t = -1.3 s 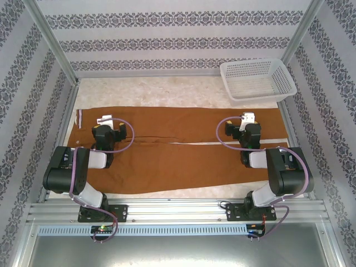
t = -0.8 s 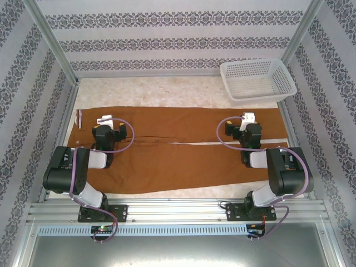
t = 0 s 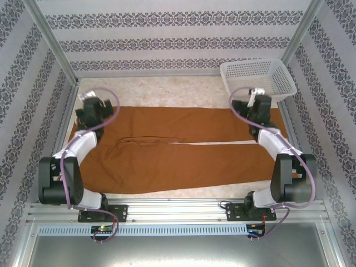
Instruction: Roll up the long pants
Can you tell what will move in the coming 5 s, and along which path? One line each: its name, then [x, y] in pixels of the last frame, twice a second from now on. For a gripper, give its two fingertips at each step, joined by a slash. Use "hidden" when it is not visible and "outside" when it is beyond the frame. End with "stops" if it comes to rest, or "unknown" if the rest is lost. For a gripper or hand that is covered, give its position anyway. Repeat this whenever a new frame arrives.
brown long pants: [171, 148] [171, 148] [171, 148] [171, 148] [171, 149] [171, 151] [171, 150] [171, 150] [170, 145] [169, 132] [169, 128]
robot's left gripper: [84, 110]/[104, 104] [42, 159]/[51, 138] [67, 192]/[71, 171] [67, 198]/[69, 178] [67, 190]/[68, 176] [67, 181]/[67, 181] [69, 179]/[69, 179] [68, 178]/[68, 178] [66, 174]/[66, 174] [62, 159]/[62, 159] [56, 147]/[56, 147]
robot's right gripper: [236, 102]/[255, 104] [273, 114]/[285, 129] [270, 130]/[276, 147] [273, 133]/[278, 151] [270, 143]/[273, 159] [264, 163]/[265, 180] [261, 175]/[263, 190] [264, 183]/[265, 186] [267, 177]/[267, 177] [277, 144]/[277, 144] [276, 132]/[276, 133]

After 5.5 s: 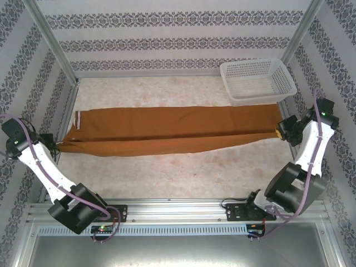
brown long pants: [168, 130] [166, 137] [165, 136] [165, 135] [166, 134] [164, 133] [162, 133] [162, 133] [162, 133] [162, 135] [164, 139]
robot's left gripper: [52, 149]/[52, 149] [49, 162]/[49, 162] [51, 160]/[51, 160] [52, 150]/[52, 150] [56, 142]/[56, 142] [53, 131]/[52, 124] [45, 122]/[44, 114] [78, 119]/[78, 119] [88, 122]/[88, 122] [89, 120]/[89, 120] [88, 125]/[92, 114]
robot's right gripper: [279, 133]/[279, 133] [282, 140]/[282, 141] [282, 138]/[282, 139] [276, 125]/[276, 126] [270, 116]/[270, 116] [270, 101]/[277, 109] [272, 103]/[273, 105] [245, 116]/[245, 116] [243, 132]/[243, 132] [244, 138]/[245, 138] [253, 135]/[269, 143]

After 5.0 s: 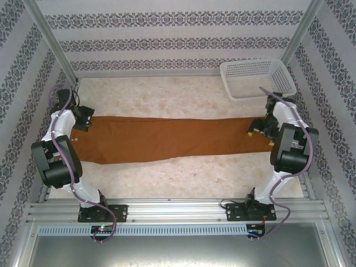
brown long pants: [164, 139] [164, 139] [164, 139] [165, 139] [183, 139] [178, 134] [158, 132] [148, 135] [143, 140] stops
robot's left gripper: [88, 125]/[92, 115] [86, 126]/[93, 108] [84, 125]/[91, 106] [84, 125]/[91, 106] [88, 123]/[95, 104] [89, 119]/[96, 100] [79, 100]/[86, 80] [73, 103]/[79, 83] [72, 104]/[78, 83] [100, 119]/[100, 119] [117, 130]/[117, 130]
robot's right gripper: [253, 136]/[269, 143] [268, 132]/[285, 142] [267, 134]/[278, 140] [269, 135]/[270, 136] [302, 130]/[303, 131] [249, 88]/[250, 89] [154, 85]/[155, 85] [107, 106]/[108, 107] [93, 114]/[106, 127] [146, 108]/[146, 108] [180, 130]/[180, 130]

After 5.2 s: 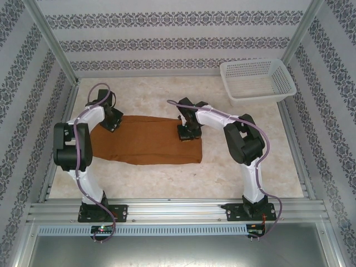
brown long pants: [144, 140] [144, 142] [146, 140] [148, 137] [149, 136] [149, 136] [154, 133] [168, 130] stops
robot's left gripper: [119, 124]/[119, 124] [130, 115]/[131, 115] [159, 107]/[159, 107] [148, 82]/[158, 72] [125, 108]/[125, 108] [137, 118]/[137, 118] [149, 114]/[149, 114] [156, 105]/[156, 105] [153, 93]/[158, 90] [137, 139]/[154, 129] [126, 160]/[141, 148]
robot's right gripper: [184, 140]/[184, 140] [169, 160]/[170, 160] [149, 167]/[149, 167] [148, 153]/[148, 153] [156, 106]/[156, 106] [154, 115]/[154, 115] [164, 119]/[164, 119] [177, 114]/[177, 114] [177, 101]/[189, 101] [177, 159]/[191, 144] [188, 166]/[199, 150]

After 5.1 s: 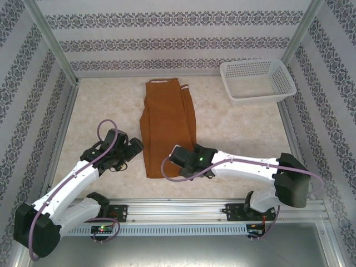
brown long pants: [169, 130] [169, 130] [169, 129] [166, 125] [164, 121] [163, 118] stops
robot's left gripper: [125, 160]/[141, 147] [125, 161]/[139, 147] [126, 158]/[140, 144] [126, 157]/[139, 141] [135, 165]/[145, 148] [130, 171]/[138, 152] [135, 160]/[141, 141] [141, 160]/[149, 142] [142, 164]/[150, 145] [142, 167]/[147, 147] [133, 144]/[134, 143]
robot's right gripper: [188, 169]/[198, 152] [189, 175]/[195, 158] [190, 165]/[190, 165] [180, 160]/[181, 160] [176, 157]/[177, 156] [175, 152]/[176, 152] [174, 151]/[175, 151] [174, 152]/[175, 151] [175, 153]/[176, 152] [175, 153]/[176, 152] [173, 150]/[173, 150]

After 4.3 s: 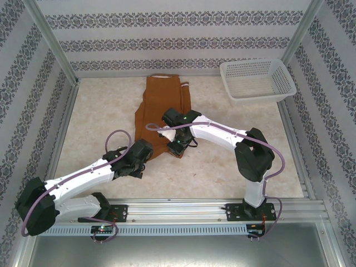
brown long pants: [163, 118] [162, 117] [161, 116] [161, 115] [160, 114] [160, 112] [160, 110] [160, 110] [162, 114] [164, 113] [165, 110]
robot's left gripper: [141, 168]/[148, 148] [139, 153]/[140, 149] [133, 138]/[133, 137] [138, 136]/[138, 136] [138, 136]/[139, 135] [139, 136]/[139, 136] [131, 139]/[141, 122] [129, 142]/[139, 125] [130, 142]/[140, 125] [139, 134]/[140, 132] [140, 134]/[141, 133]
robot's right gripper: [175, 153]/[176, 152] [176, 153]/[176, 152] [171, 146]/[171, 146] [172, 148]/[183, 139] [164, 161]/[171, 142] [172, 150]/[174, 140] [169, 140]/[170, 139] [162, 143]/[163, 142] [164, 146]/[165, 145] [160, 153]/[172, 137] [168, 152]/[171, 134]

